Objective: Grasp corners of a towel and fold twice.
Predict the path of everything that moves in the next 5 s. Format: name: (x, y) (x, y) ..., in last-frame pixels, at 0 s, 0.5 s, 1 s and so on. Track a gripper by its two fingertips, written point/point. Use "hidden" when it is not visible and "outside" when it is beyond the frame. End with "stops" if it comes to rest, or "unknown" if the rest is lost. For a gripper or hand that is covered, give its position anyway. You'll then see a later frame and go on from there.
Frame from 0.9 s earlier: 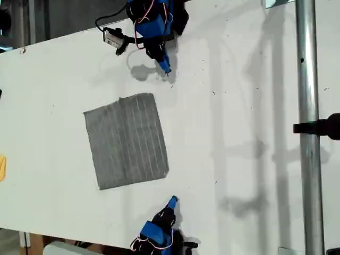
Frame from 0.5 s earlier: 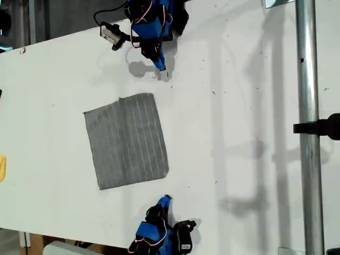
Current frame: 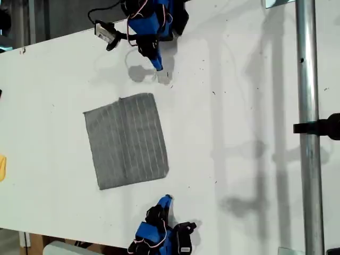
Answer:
gray striped towel: (126, 141) (126, 141) (126, 141) (126, 141) (126, 141) (126, 140) (126, 140) (126, 140) (126, 141) (134, 140) (141, 142)
robot's left gripper: (168, 195)/(168, 195) (155, 190)/(155, 190) (148, 177)/(148, 177) (150, 177)/(149, 182) (150, 177)/(149, 182) (150, 178)/(149, 185) (152, 168)/(149, 179) (161, 166)/(158, 178) (164, 166)/(164, 167) (164, 166)/(163, 166) (162, 174)/(162, 175)
robot's right gripper: (160, 66)/(160, 66) (137, 72)/(137, 72) (123, 88)/(123, 88) (127, 88)/(132, 104) (141, 88)/(147, 101) (141, 89)/(141, 89) (141, 92)/(141, 92) (138, 94)/(138, 94) (135, 94)/(135, 94) (141, 95)/(141, 95) (138, 95)/(138, 95)

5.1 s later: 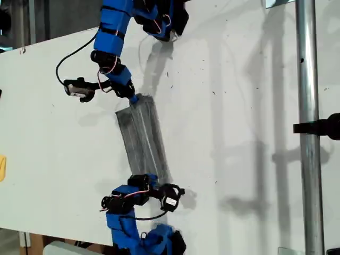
gray striped towel: (142, 142) (134, 148) (133, 150) (133, 147) (133, 144) (133, 143) (133, 143) (133, 142) (139, 126) (148, 96) (149, 101)
robot's left gripper: (156, 175)/(156, 176) (129, 184)/(129, 184) (144, 182)/(145, 186) (148, 186)/(149, 194) (151, 200)/(153, 211) (173, 202)/(173, 202) (181, 200)/(181, 200) (181, 200)/(181, 200) (181, 200)/(181, 200) (180, 199)/(180, 199) (178, 198)/(179, 199)
robot's right gripper: (133, 96)/(133, 96) (101, 115)/(101, 115) (123, 108)/(123, 108) (126, 107)/(126, 108) (121, 90)/(123, 103) (136, 59)/(132, 77) (130, 68)/(127, 86) (123, 97)/(124, 113) (133, 85)/(133, 85) (136, 85)/(136, 86) (110, 99)/(108, 109)

